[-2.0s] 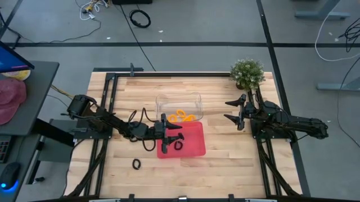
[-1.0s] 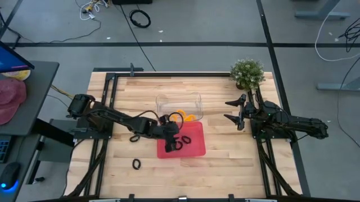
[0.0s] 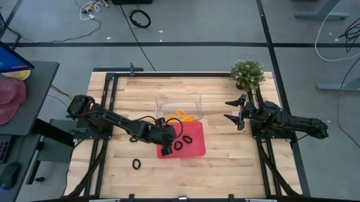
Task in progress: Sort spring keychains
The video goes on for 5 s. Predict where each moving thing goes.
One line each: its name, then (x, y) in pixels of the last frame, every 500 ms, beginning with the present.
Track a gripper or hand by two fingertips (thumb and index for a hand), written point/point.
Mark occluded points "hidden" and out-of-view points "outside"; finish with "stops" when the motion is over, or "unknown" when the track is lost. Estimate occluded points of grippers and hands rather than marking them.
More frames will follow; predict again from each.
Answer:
black spring keychain: (134, 139) (134, 139) hidden hidden hidden hidden hidden hidden (152, 121) (160, 127) (168, 132)
robot's left gripper: (173, 133)/(175, 140) (156, 137)/(158, 143) (137, 130)/(141, 136) (130, 131)/(134, 137) (135, 134)/(139, 139) (141, 136)/(141, 136) (142, 129)/(142, 130) (144, 122)/(144, 122) (155, 122)/(156, 123) (164, 128)/(165, 129) (171, 132)/(171, 133)

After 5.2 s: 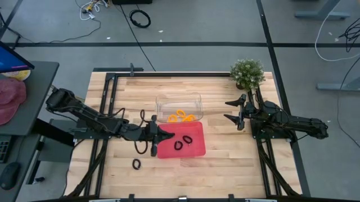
black spring keychain: (172, 135) hidden hidden hidden (172, 148) stops
robot's left gripper: (173, 135)/(173, 135) (172, 140)/(172, 140) (173, 143)/(173, 144) (173, 141)/(174, 145) (170, 145)/(171, 150) (158, 153)/(159, 158) (149, 159)/(149, 164) (146, 161)/(147, 166) (138, 162)/(140, 167) (133, 165)/(136, 168) (131, 162)/(134, 165)

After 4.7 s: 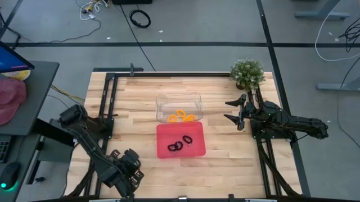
black spring keychain: (136, 164) (136, 164) (136, 164) hidden hidden hidden hidden (161, 148) hidden (173, 134) hidden
robot's left gripper: (131, 163)/(135, 166) (132, 160)/(136, 164) (129, 158)/(132, 161) (136, 158)/(139, 161) (137, 158)/(140, 161) (141, 157)/(141, 157) (138, 138)/(138, 138) (155, 127)/(156, 127) (171, 128)/(172, 128) (172, 127)/(173, 130) (172, 129)/(173, 133)

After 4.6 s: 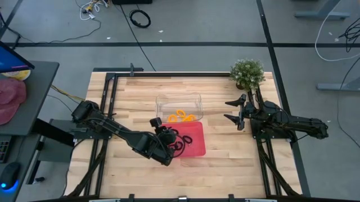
black spring keychain: (173, 134) hidden hidden hidden hidden hidden hidden hidden (164, 135) stops
robot's left gripper: (172, 127)/(173, 130) (172, 129)/(173, 133) (174, 130)/(175, 133) (176, 128)/(177, 132) (173, 129)/(174, 133) (174, 128)/(175, 131) (171, 126)/(171, 129) (157, 122)/(157, 125) (146, 119)/(146, 123) (140, 114)/(140, 117) (137, 113)/(137, 116)

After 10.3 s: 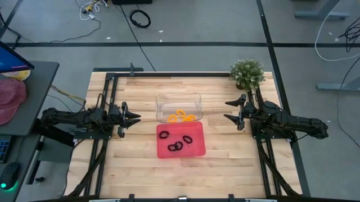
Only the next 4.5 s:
human hand: outside outside outside outside (0, 183)/(4, 178) (0, 173)/(5, 167) (0, 171)/(5, 166) stops

